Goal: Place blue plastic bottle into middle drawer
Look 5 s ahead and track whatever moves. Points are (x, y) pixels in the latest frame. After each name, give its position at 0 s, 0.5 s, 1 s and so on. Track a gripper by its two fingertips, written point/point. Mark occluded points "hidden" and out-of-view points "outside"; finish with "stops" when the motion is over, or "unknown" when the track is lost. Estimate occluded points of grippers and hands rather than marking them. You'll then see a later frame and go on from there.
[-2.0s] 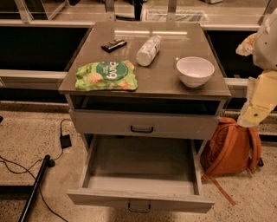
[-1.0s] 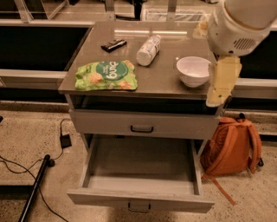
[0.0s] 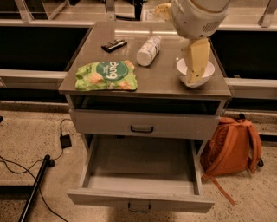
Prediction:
clear plastic bottle with blue label: (149, 51) (149, 51) (149, 51) (149, 51) (149, 51) (149, 51) (149, 51) (149, 51) (148, 50) (147, 50) (152, 35)
robot gripper with yellow fingers: (155, 15)/(191, 82) (131, 17)/(178, 63) (111, 23)/(161, 53) (111, 21)/(159, 47) (112, 20)/(160, 44) (118, 25)/(165, 46) (130, 35)/(176, 51) (131, 39)/(176, 54) (132, 44)/(169, 57) (134, 50)/(158, 58) (141, 35)/(162, 42)

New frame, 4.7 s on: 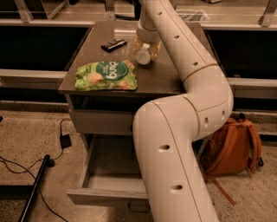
clear plastic bottle with blue label: (146, 50) (156, 28) (165, 5) (172, 5) (160, 15) (145, 27) (140, 48) (142, 54) (135, 77) (133, 98) (139, 116)
robot gripper with yellow fingers: (134, 52)/(154, 59) (144, 27)/(166, 33) (154, 3)/(177, 8) (159, 3)/(185, 8) (161, 18)/(162, 22) (160, 36)/(138, 37) (153, 51)/(137, 60) (156, 58)/(141, 70) (153, 78)/(142, 94) (153, 96)/(146, 115) (157, 110)/(154, 131)

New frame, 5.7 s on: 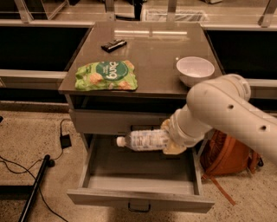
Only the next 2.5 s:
clear plastic bottle with blue label: (147, 140) (151, 149) (154, 157) (156, 164) (154, 170) (154, 177)
robot gripper with yellow fingers: (163, 127)/(165, 151) (165, 137)/(167, 159) (168, 147)/(169, 167) (169, 155)/(170, 174) (167, 161)/(167, 180) (164, 165)/(165, 186)

